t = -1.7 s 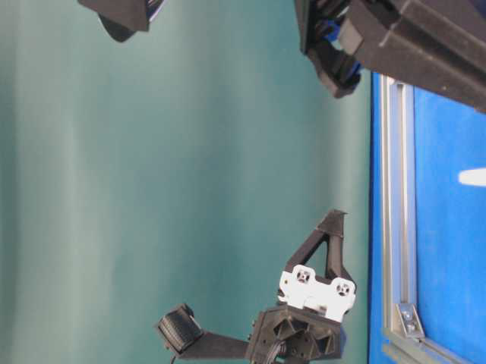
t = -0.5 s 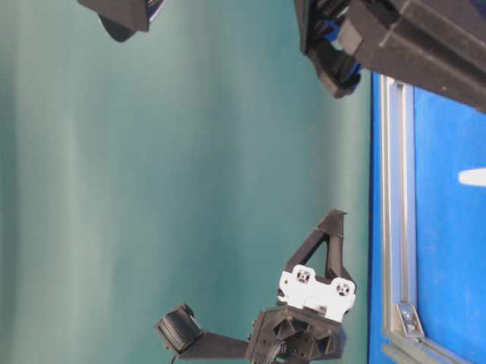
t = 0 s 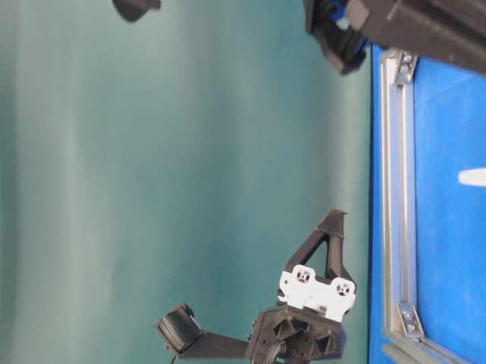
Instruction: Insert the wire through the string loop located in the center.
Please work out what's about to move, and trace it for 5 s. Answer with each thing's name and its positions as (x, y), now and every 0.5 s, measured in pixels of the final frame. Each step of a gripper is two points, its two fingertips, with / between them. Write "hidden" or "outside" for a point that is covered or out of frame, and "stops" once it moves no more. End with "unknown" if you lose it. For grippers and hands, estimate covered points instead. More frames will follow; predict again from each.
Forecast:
right gripper: outside outside outside (468, 53)/(478, 46) (465, 56)/(475, 48) (462, 59)/(472, 51) stops

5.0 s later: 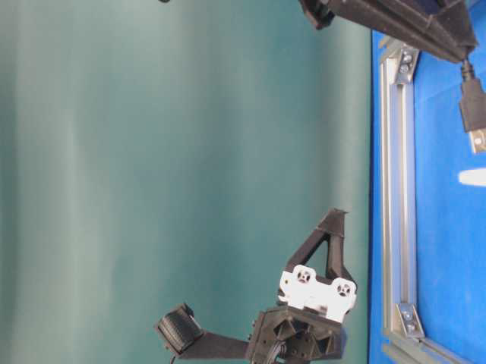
black USB wire: (473, 106) (479, 142) (482, 163) (482, 163) (482, 163) (482, 163) (482, 163) (482, 157) stops
left gripper: (346, 212)/(337, 209) (348, 214)/(339, 211) (353, 215)/(344, 212) (366, 216)/(356, 213) (391, 215)/(375, 210) (426, 211)/(398, 205) (461, 208)/(421, 199) (481, 207)/(471, 203) (484, 206)/(483, 203) stops
right gripper: (461, 61)/(471, 52) (472, 127)/(480, 120) (478, 166)/(484, 161) stops

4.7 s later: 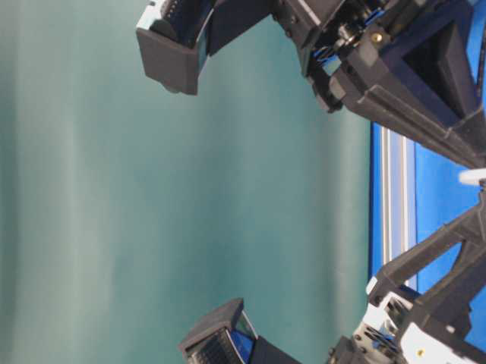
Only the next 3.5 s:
black USB wire: (482, 155) (481, 160) (480, 165) (477, 189) (472, 240) (477, 307) hidden hidden
right gripper: (478, 167)/(484, 162) (476, 167)/(484, 159) (473, 167)/(484, 156) (464, 166)/(484, 149) (447, 163)/(484, 136) (435, 162)/(484, 133) stops

